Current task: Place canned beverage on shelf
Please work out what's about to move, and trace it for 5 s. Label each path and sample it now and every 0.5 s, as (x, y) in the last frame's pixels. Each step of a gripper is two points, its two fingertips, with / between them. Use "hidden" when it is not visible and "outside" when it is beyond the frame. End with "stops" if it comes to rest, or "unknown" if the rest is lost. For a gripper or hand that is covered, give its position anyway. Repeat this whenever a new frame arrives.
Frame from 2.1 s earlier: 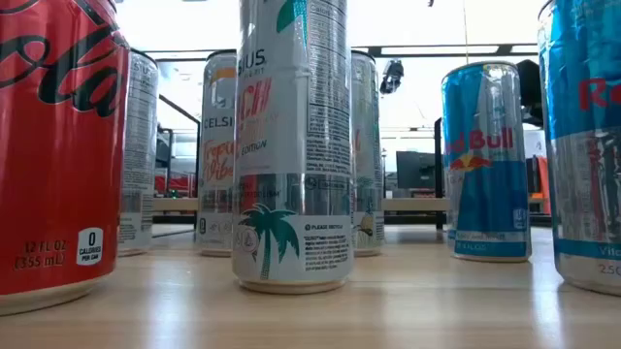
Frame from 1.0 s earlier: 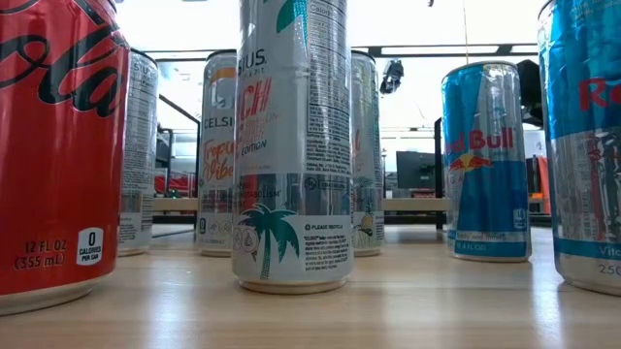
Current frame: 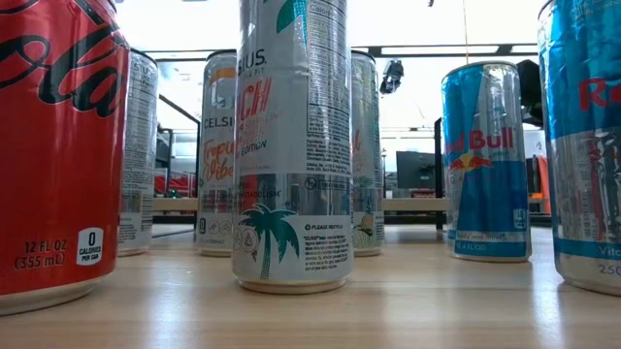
robot's left gripper: (153, 83)/(153, 83) (153, 83)/(153, 83) (161, 80)/(161, 80) (159, 54)/(159, 54) (166, 31)/(166, 31) (183, 3)/(183, 3) outside outside outside outside outside
robot's right gripper: (511, 120)/(512, 121) (511, 120)/(512, 121) (511, 120)/(511, 120) (475, 80)/(475, 80) (470, 47)/(470, 47) (439, 44)/(439, 45) (420, 42)/(420, 42) outside outside (390, 16)/(390, 17) (404, 25)/(404, 26)

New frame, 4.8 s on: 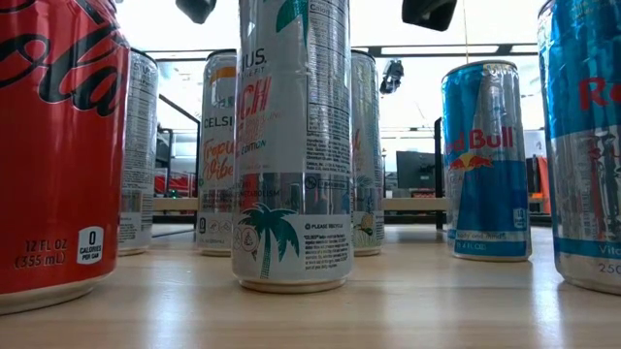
robot's right gripper: (407, 21)/(407, 21) (390, 19)/(390, 19) (368, 20)/(368, 20) (343, 7)/(343, 8) outside outside/(345, 11) outside/(444, 30) (507, 14)/(503, 64) (477, 47)/(482, 78) (483, 93)/(484, 109) (484, 107)/(484, 119)

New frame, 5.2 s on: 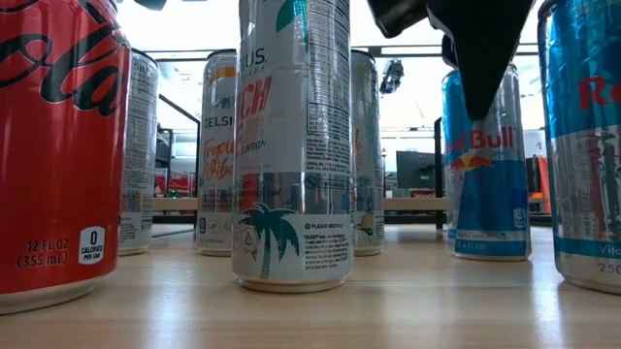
blue and silver Red Bull can: (486, 162) (477, 127) (408, 70) (365, 103) hidden hidden hidden (373, 150) stops
robot's right gripper: (485, 113)/(483, 122) (473, 76)/(474, 91) (402, 40)/(409, 54) (362, 82)/(368, 90) (350, 93)/(357, 99) (368, 111)/(373, 116) (374, 125)/(379, 129) (366, 120)/(375, 126) (338, 71)/(352, 78) (358, 70)/(359, 72) (382, 123)/(382, 123)

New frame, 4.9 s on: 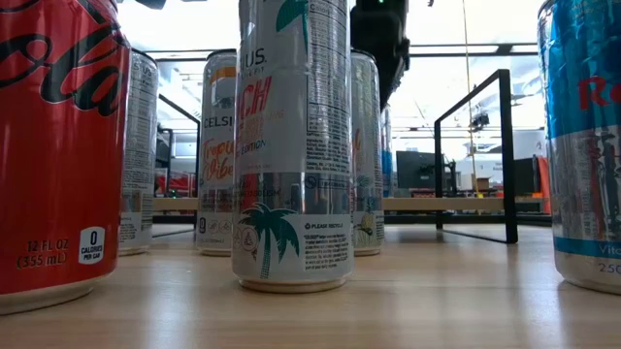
blue and silver Red Bull can: (373, 150) (373, 153) (373, 154) (373, 154) (373, 154) (380, 154) (391, 154) (403, 153) (411, 153) stops
robot's right gripper: (379, 116)/(379, 116) (378, 129)/(378, 129) (374, 130)/(374, 130) (332, 97)/(332, 97) (343, 124)/(343, 124) (353, 126)/(353, 126) (363, 127)/(363, 127) (378, 127)/(378, 127) (385, 124)/(385, 124) (399, 121)/(399, 121) (402, 125)/(402, 125)

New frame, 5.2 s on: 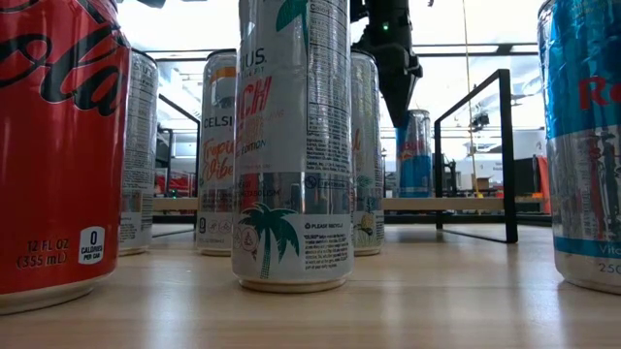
robot's left gripper: outside outside outside outside outside outside outside (158, 15)/(158, 15) (118, 12)/(115, 7) (131, 53)/(95, 12) (142, 67)/(104, 35)
robot's right gripper: (402, 124)/(402, 124) (408, 126)/(408, 126) (408, 128)/(408, 128) (371, 72)/(371, 72) outside (439, 9)/(439, 9) (455, 15)/(455, 16) (470, 4)/(470, 4) (470, 4)/(470, 4) outside outside

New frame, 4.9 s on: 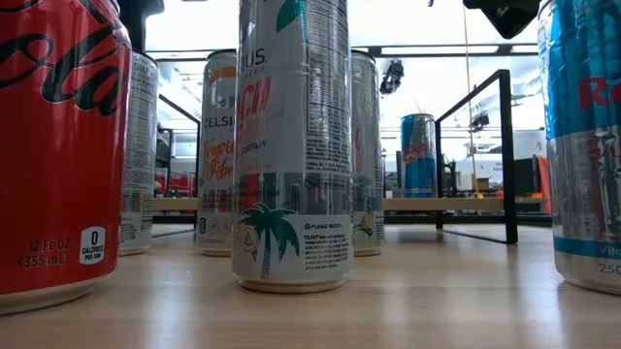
white Celsius can: (123, 152) (123, 152) (123, 152) (123, 133) (135, 84) (198, 27) (244, 85) hidden hidden hidden hidden
robot's left gripper: (140, 67)/(102, 34) (149, 77)/(115, 50) (146, 109)/(113, 94) (141, 106)/(122, 94) (156, 31)/(140, 5) (199, 0)/outside (238, 56)/(251, 47) (264, 97)/(276, 93) (268, 108)/(281, 105) (272, 108)/(284, 105) (274, 111)/(288, 108)

